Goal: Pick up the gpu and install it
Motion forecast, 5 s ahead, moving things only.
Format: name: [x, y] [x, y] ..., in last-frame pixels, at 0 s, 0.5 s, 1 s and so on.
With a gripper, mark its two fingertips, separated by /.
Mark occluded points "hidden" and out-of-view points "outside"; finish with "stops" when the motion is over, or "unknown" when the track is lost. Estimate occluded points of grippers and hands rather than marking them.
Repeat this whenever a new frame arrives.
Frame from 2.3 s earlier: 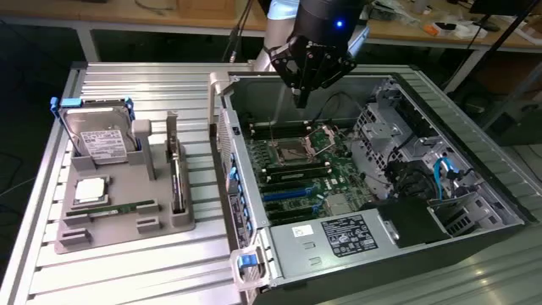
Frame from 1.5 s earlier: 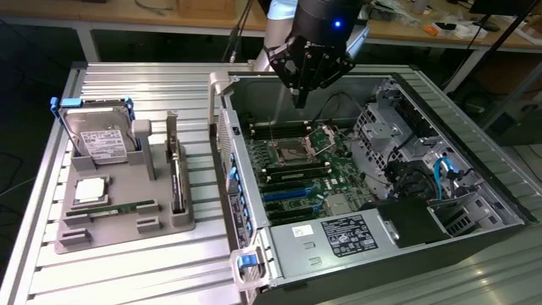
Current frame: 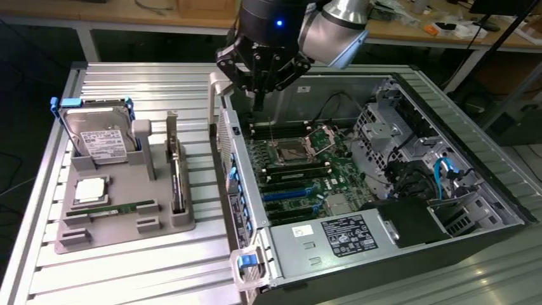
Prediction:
gripper: [258, 106]/[257, 106] [239, 107]/[238, 107] [221, 108]/[221, 108] [211, 110]/[211, 110] [207, 111]/[206, 111] [203, 111]/[203, 111] [188, 112]/[187, 112] [171, 113]/[171, 113] [158, 114]/[157, 114] stops

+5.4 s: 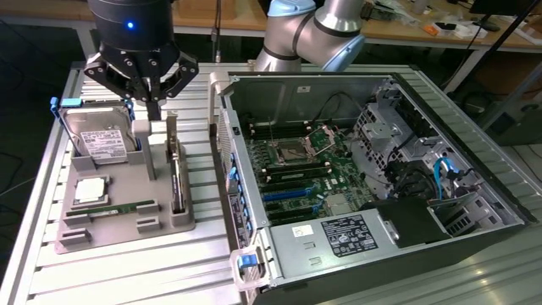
gripper: [155, 115]/[155, 115] [154, 115]/[154, 115] [153, 115]/[152, 115] [152, 115]/[151, 115] [151, 115]/[151, 115] [151, 115]/[151, 115] [151, 115]/[151, 115] [158, 114]/[144, 115] [165, 113]/[136, 115] [173, 111]/[128, 113] [178, 111]/[132, 113]

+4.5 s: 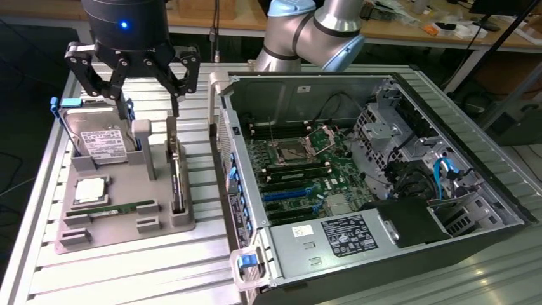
gripper: [173, 111]/[128, 113] [178, 111]/[132, 113] [185, 110]/[140, 113] [185, 111]/[140, 113] [185, 111]/[140, 113] [185, 112]/[140, 115] [186, 117]/[141, 119] [186, 121]/[142, 124] [186, 126]/[143, 129] [187, 132]/[144, 135] [187, 139]/[145, 142]

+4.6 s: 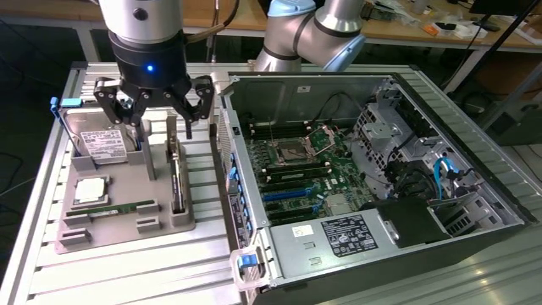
gripper: [187, 134]/[144, 137] [187, 140]/[145, 144] [188, 145]/[146, 149] [188, 151]/[147, 155] [188, 155]/[148, 159] [188, 159]/[149, 163] [189, 164]/[150, 168] [189, 167]/[150, 171] [189, 170]/[151, 174] [189, 174]/[152, 178] [189, 175]/[152, 179]

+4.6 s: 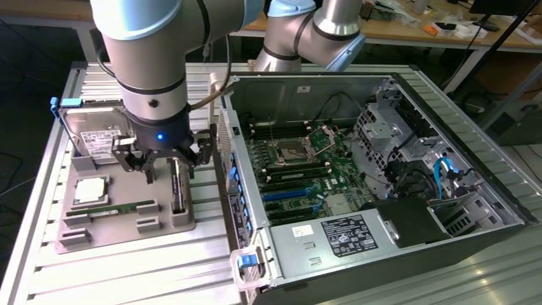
gripper: [189, 174]/[152, 178] [189, 175]/[152, 179] [190, 175]/[153, 179] [194, 175]/[157, 179] [194, 175]/[157, 179] [194, 175]/[157, 179] [192, 175]/[159, 179] [188, 177]/[163, 179] [188, 177]/[164, 179] [186, 177]/[166, 179] [181, 178]/[171, 179]

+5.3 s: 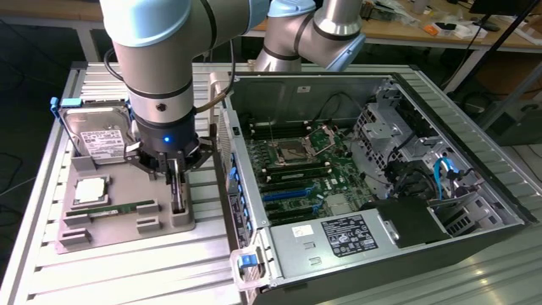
graphics card with metal bracket: [176, 174] [176, 174] [176, 173] [176, 172] [176, 171] [175, 169] [175, 168] [175, 166] [174, 163] [173, 159] [173, 156]
gripper: [181, 178]/[171, 179] [181, 178]/[171, 179] [181, 178]/[171, 179] [181, 178]/[171, 179] [181, 176]/[171, 177] [181, 174]/[170, 175] [181, 172]/[170, 173] [180, 171]/[170, 172] [180, 168]/[170, 169] [180, 164]/[169, 165] [179, 160]/[168, 161]

